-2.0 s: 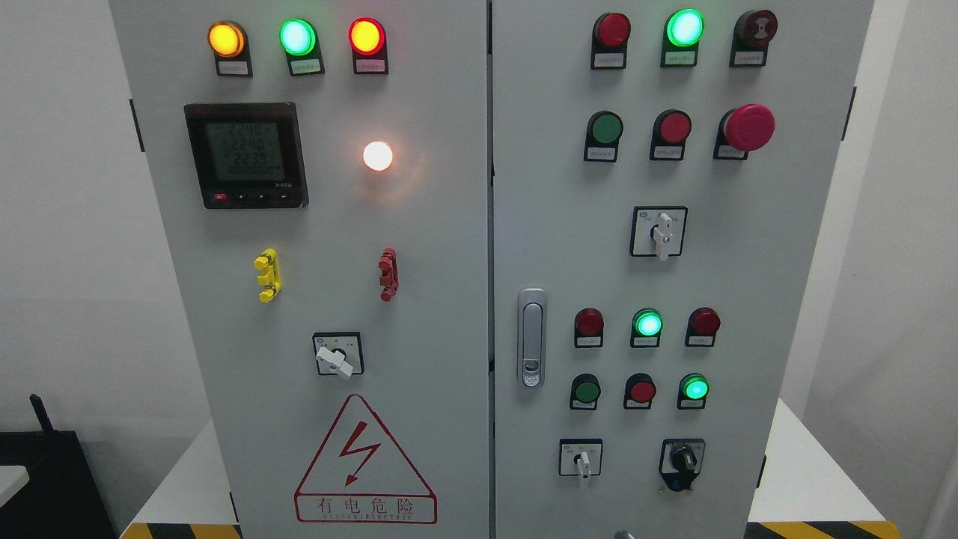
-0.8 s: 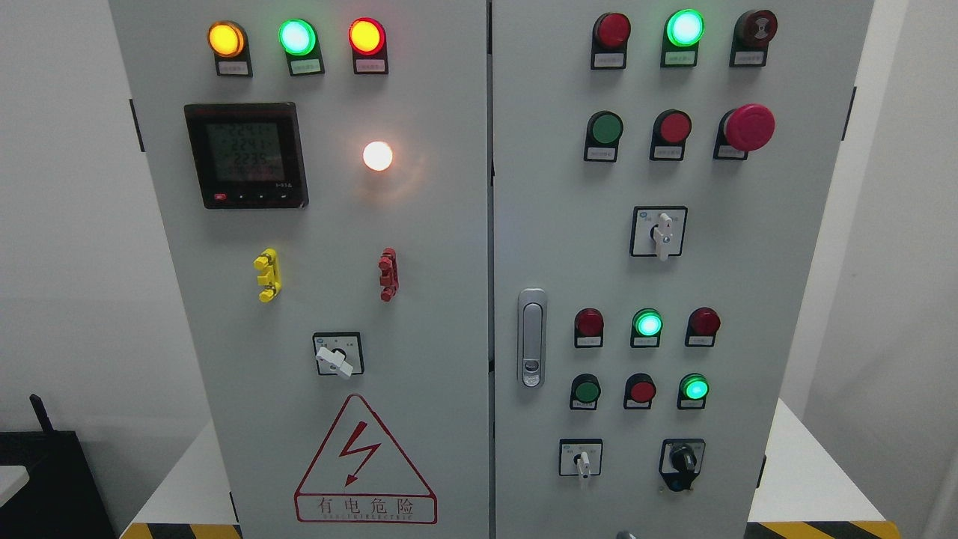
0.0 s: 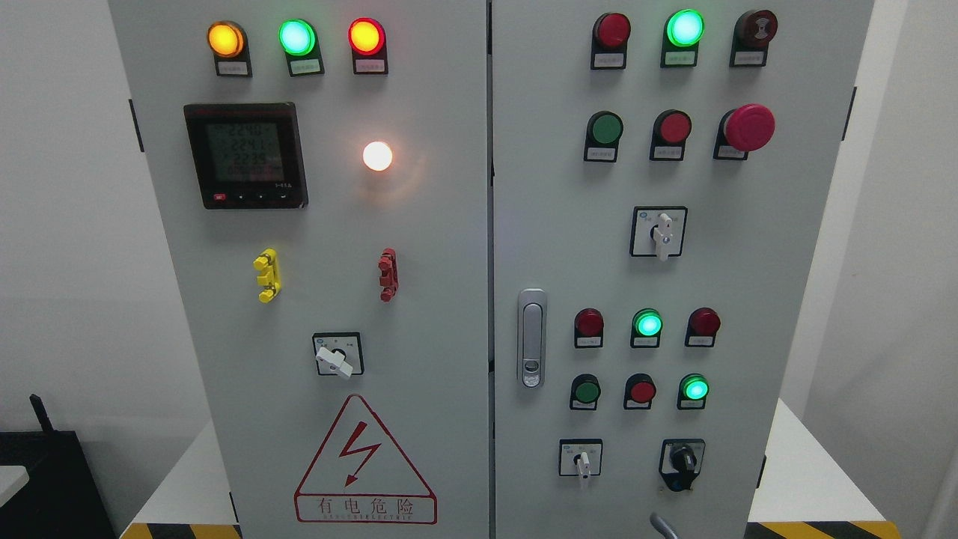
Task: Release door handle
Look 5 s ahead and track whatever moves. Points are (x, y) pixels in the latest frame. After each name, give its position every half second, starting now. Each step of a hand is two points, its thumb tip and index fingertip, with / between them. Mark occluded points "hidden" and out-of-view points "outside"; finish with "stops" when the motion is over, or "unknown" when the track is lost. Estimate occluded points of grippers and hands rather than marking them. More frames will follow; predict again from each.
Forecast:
grey robot hand: (611, 538)/(654, 517) (593, 538)/(636, 494) (560, 538)/(615, 446) (520, 520)/(568, 424) (503, 493)/(539, 406) (495, 476)/(528, 392) (496, 466)/(529, 384) (501, 460)/(531, 379) stops

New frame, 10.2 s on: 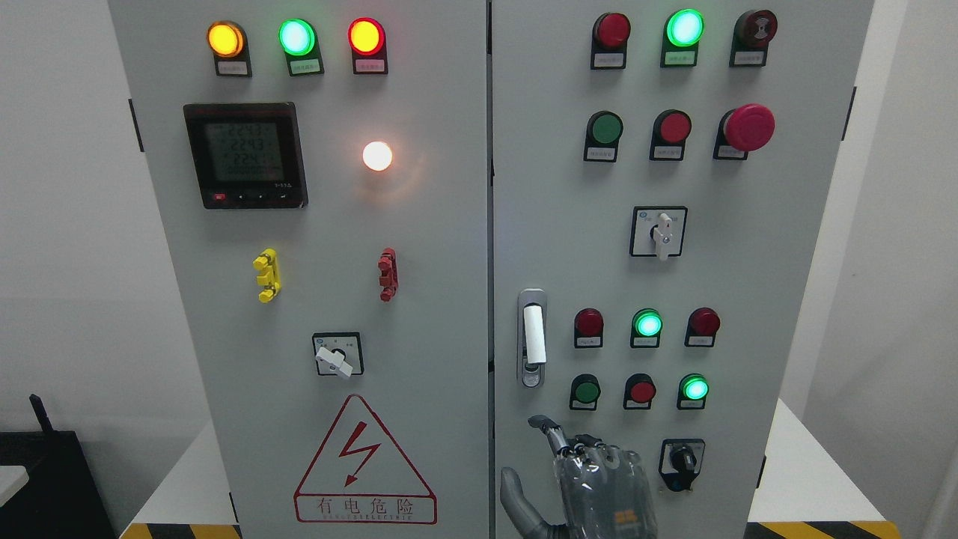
grey robot hand: (507, 469)/(531, 421) (512, 444)/(546, 430) (516, 419)/(561, 440) (514, 402)/(563, 425) (512, 386)/(564, 412) (511, 378)/(563, 405) (509, 373)/(561, 400) (509, 366)/(561, 393) (512, 364)/(563, 392) stops

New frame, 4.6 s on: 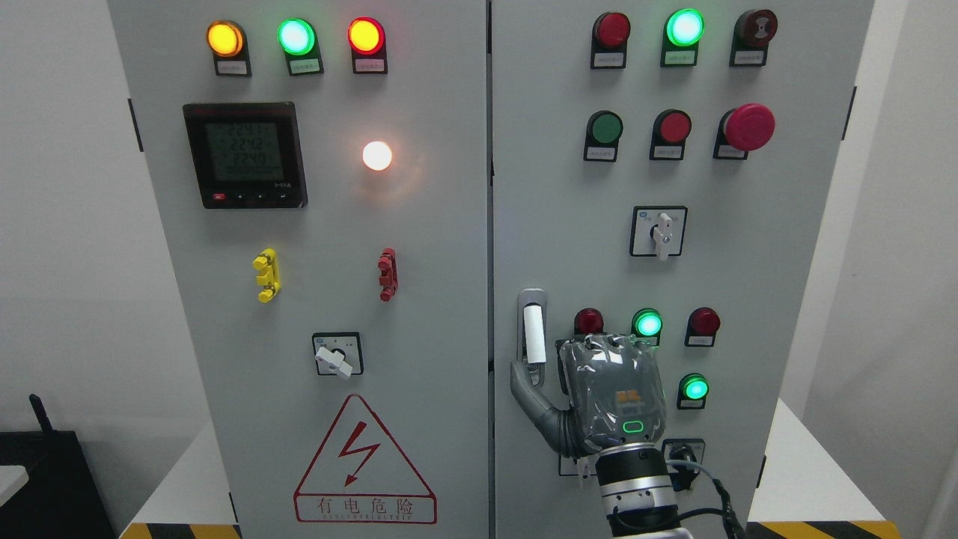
grey robot hand: (516, 361)/(564, 391) (519, 361)/(569, 389) (521, 359)/(569, 389) (522, 358)/(571, 389) (525, 357)/(574, 389) (529, 355)/(578, 387) (532, 354)/(584, 385) (537, 353)/(588, 385) (541, 352)/(592, 384) (545, 352)/(596, 382) (551, 351)/(601, 381)

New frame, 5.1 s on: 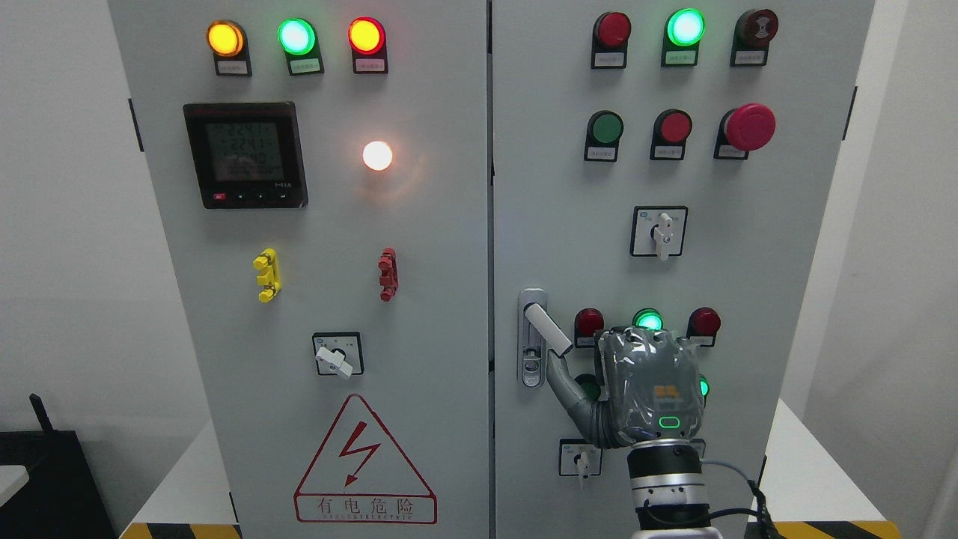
grey robot hand: (552, 350)/(602, 380) (556, 348)/(605, 378) (560, 346)/(609, 376) (565, 341)/(612, 372) (568, 338)/(613, 368) (569, 335)/(614, 365) (570, 332)/(615, 362) (570, 333)/(616, 366) (569, 349)/(614, 382) (560, 397)/(605, 414) (582, 456)/(618, 440)

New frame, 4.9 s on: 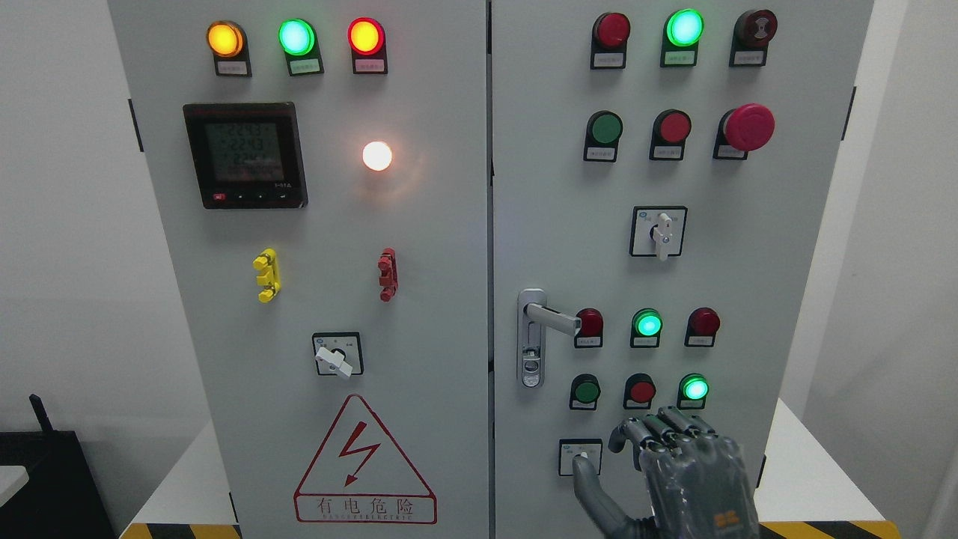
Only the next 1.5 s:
grey robot hand: (579, 457)/(615, 446) (593, 453)/(631, 411) (607, 450)/(646, 377) (618, 448)/(659, 349)

